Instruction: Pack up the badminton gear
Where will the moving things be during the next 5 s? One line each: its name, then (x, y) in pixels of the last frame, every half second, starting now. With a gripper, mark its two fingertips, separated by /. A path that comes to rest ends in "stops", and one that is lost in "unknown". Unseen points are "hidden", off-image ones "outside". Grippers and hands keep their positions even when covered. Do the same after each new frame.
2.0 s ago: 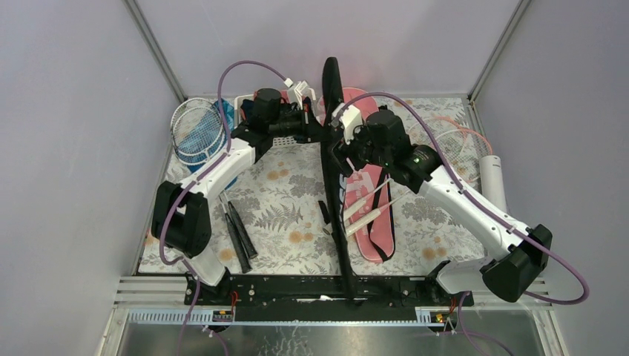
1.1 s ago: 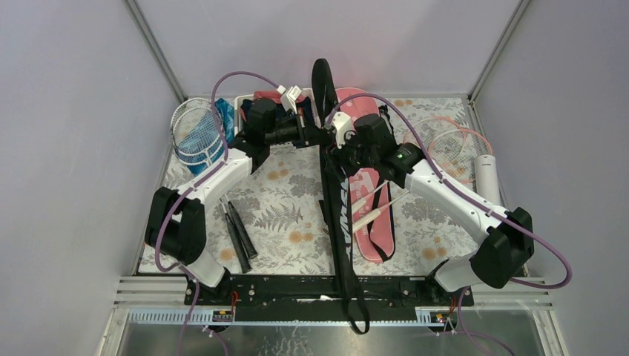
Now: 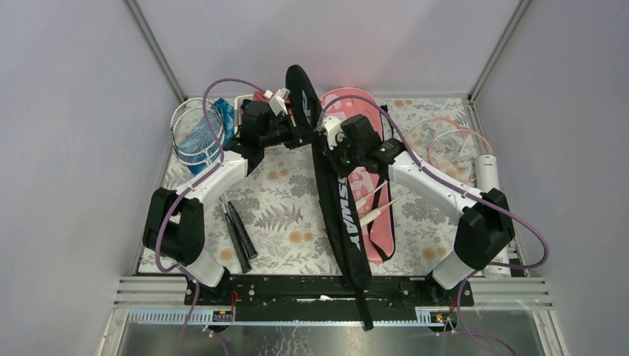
black racket bag: (330, 174) (337, 157) (337, 157) (338, 158) (343, 157) (349, 153) (356, 161) (362, 167) stops
robot's left gripper: (322, 135)/(322, 135) (315, 137)/(325, 137) (324, 142)/(334, 142) (332, 137)/(340, 137) (338, 140)/(338, 140) (346, 131)/(346, 131) (339, 139)/(339, 139) (335, 146)/(335, 146) (340, 146)/(340, 146) stops
robot's right gripper: (329, 170)/(329, 170) (341, 157)/(341, 157) (341, 158)/(341, 158) (341, 160)/(341, 160) (347, 156)/(347, 156) (361, 143)/(361, 143) (377, 144)/(377, 144) (371, 154)/(372, 154) (361, 162)/(363, 160) (355, 164)/(361, 159) (357, 167)/(367, 158)

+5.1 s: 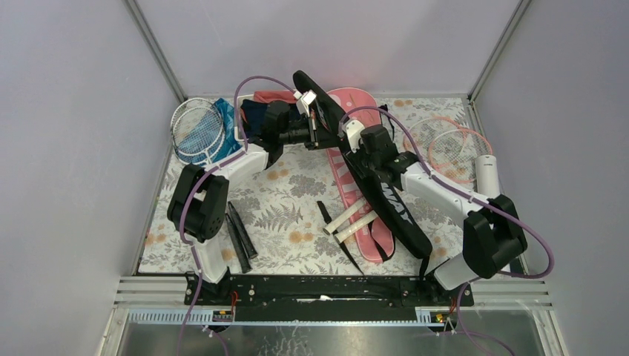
white racket with black handle: (213, 169) (213, 169) (213, 169) (213, 169) (213, 169) (214, 169) (215, 168) (216, 166) (216, 160) (217, 141) (245, 130)
robot's left gripper: (342, 142)/(342, 142) (333, 140)/(333, 140) (320, 138)/(321, 138) (294, 129)/(311, 130) (219, 153)/(240, 153) (214, 171)/(228, 171) (214, 171)/(227, 170) (217, 172)/(224, 171) (217, 165)/(218, 164) (219, 141)/(219, 141) (232, 148)/(232, 149)
robot's right gripper: (357, 166)/(367, 157) (369, 149)/(370, 148) (372, 143)/(372, 143) (368, 142)/(368, 142) (366, 144)/(366, 144) (364, 147)/(364, 147) (362, 150)/(362, 150) (361, 150)/(361, 150) (360, 152)/(360, 152) (366, 139)/(366, 139) (378, 131)/(378, 131)

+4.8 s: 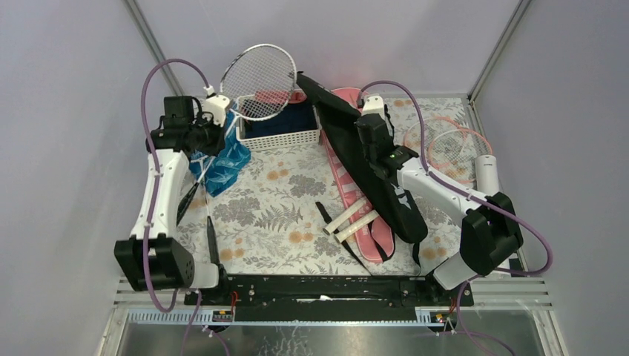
black racket bag: (363, 157) (371, 151) (373, 161) (371, 161) (369, 164) (368, 164) (371, 165) (374, 171) stops
white racket with black handle: (233, 122) (269, 145) (288, 166) (308, 167) (331, 163) (350, 158) (363, 155) (365, 165) stops
robot's left gripper: (225, 144)/(226, 144) (253, 167)/(254, 167) (273, 179)/(274, 179) (303, 161)/(303, 161) (334, 172)/(334, 172) (353, 159)/(353, 159) (366, 160)/(366, 160) (356, 169)/(367, 170) (339, 196)/(351, 202) (347, 215)/(355, 220) (351, 213)/(360, 219)
robot's right gripper: (372, 132)/(372, 132) (382, 127)/(382, 127) (378, 133)/(378, 133) (369, 142)/(369, 142) (364, 147)/(364, 147) (360, 150)/(360, 150) (362, 155)/(362, 155) (367, 156)/(367, 156) (372, 156)/(372, 156) stops

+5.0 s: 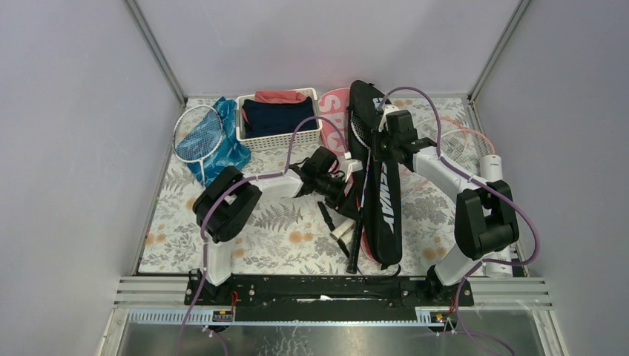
black racket bag: (375, 171) (375, 171) (375, 171) (383, 167) (384, 169) (379, 169) (374, 165) (369, 165) (366, 165) stops
robot's left gripper: (351, 212)/(360, 218) (358, 198)/(366, 205) (362, 196)/(369, 201) (371, 197)/(371, 197) (379, 192)/(379, 192) (377, 189)/(377, 189) (373, 184)/(373, 184) (372, 183)/(372, 183) (370, 180)/(370, 180) (369, 180)/(369, 180) (364, 179)/(364, 179)
robot's right gripper: (372, 153)/(372, 153) (371, 152)/(371, 152) (370, 154)/(370, 154) (373, 156)/(373, 156) (374, 158)/(374, 158) (368, 161)/(368, 161) (363, 161)/(363, 161) (360, 161)/(360, 161) (357, 159)/(357, 159) (353, 160)/(353, 160) (353, 154)/(353, 154)

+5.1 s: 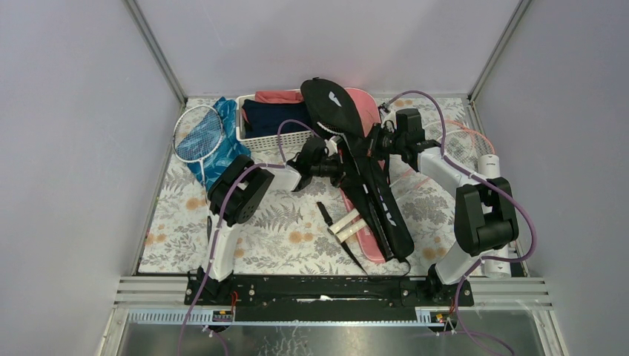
white racket with black handle: (203, 179) (203, 179) (203, 179) (203, 179) (203, 179) (203, 179) (203, 179) (202, 177) (201, 164) (216, 152) (246, 158)
robot's left gripper: (364, 179)/(364, 179) (370, 168)/(370, 168) (370, 171)/(371, 171) (359, 171)/(365, 166) (306, 149)/(318, 151) (208, 160)/(225, 160) (198, 172)/(209, 171) (203, 174)/(205, 174) (200, 162)/(200, 162) (231, 150)/(231, 150) (282, 174)/(282, 174)
robot's right gripper: (352, 153)/(352, 153) (352, 148)/(352, 148) (352, 149)/(352, 149) (361, 151)/(361, 151) (370, 147)/(370, 147) (369, 146)/(369, 146) (368, 148)/(368, 148) (367, 149)/(367, 149) (367, 149)/(367, 149) (372, 146)/(372, 146) (366, 141)/(366, 141)

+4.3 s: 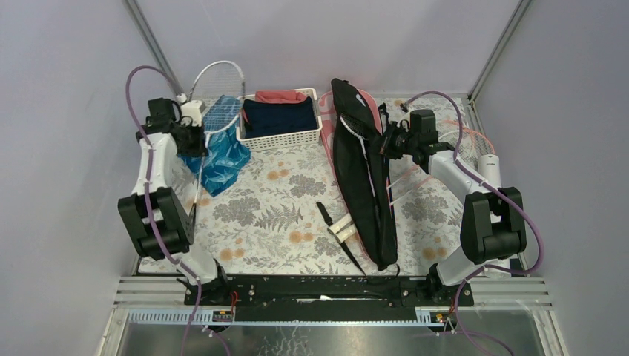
black racket bag: (364, 173) (362, 170) (360, 167) (359, 163) (359, 163) (359, 163) (359, 165) (366, 168) (370, 168) (371, 166) (378, 165)
white racket with black handle: (366, 167) (364, 164) (363, 161) (362, 158) (362, 158) (362, 158) (362, 160) (367, 163) (370, 163) (371, 161) (378, 160)
white racket with black handle: (205, 149) (236, 156) (267, 162) (297, 168) (292, 164) (292, 167) (299, 170) (321, 180) (338, 184) (348, 183) (358, 183)
robot's left gripper: (208, 152)/(208, 152) (271, 163)/(271, 163) (287, 183)/(287, 183) (282, 179)/(282, 179) (276, 172)/(276, 172) (279, 175)/(279, 175) (285, 177)/(285, 177) (319, 180)/(319, 180) (340, 192)/(340, 192) (354, 181)/(354, 181) (364, 178)/(364, 178)
robot's right gripper: (370, 148)/(370, 148) (368, 141)/(368, 141) (366, 142)/(366, 142) (366, 142)/(366, 142) (367, 141)/(367, 141) (366, 141)/(366, 141) (361, 144)/(361, 144) (359, 147)/(359, 147) stops

